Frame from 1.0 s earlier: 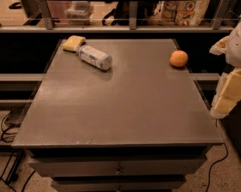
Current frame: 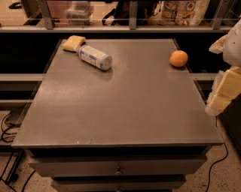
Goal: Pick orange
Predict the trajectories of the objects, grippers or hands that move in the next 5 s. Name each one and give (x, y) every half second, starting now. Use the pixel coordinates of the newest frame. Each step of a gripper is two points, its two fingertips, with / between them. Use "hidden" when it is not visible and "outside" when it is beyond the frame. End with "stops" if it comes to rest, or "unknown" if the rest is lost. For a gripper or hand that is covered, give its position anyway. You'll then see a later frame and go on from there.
orange: (179, 59) (179, 59) (179, 59) (179, 59) (179, 59) (179, 59) (179, 59) (179, 59) (179, 59) (179, 58) (181, 49)
robot gripper: (211, 112)/(211, 49) (200, 99)/(207, 44) (189, 86)/(203, 38) (180, 76)/(198, 37) (174, 72)/(191, 45) (169, 69)/(183, 52) (167, 67)/(178, 54) (167, 66)/(176, 55) (167, 65)/(175, 54) (170, 62)/(174, 55) (172, 52)/(176, 46)

